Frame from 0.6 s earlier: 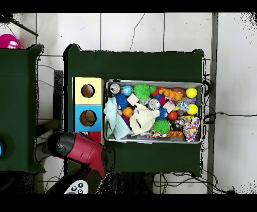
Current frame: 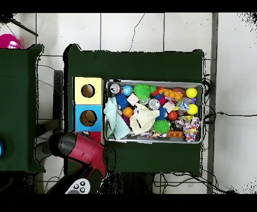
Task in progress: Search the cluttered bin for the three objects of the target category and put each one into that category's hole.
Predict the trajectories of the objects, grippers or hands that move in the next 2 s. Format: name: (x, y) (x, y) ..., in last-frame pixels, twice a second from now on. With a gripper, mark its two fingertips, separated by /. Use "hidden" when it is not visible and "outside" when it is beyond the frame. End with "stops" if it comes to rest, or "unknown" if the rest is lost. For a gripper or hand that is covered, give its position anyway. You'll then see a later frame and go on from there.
gripper: (92, 143)/(92, 143) (93, 142)/(93, 142) (93, 143)/(93, 143) (93, 149)/(93, 149) (100, 140)/(100, 140)

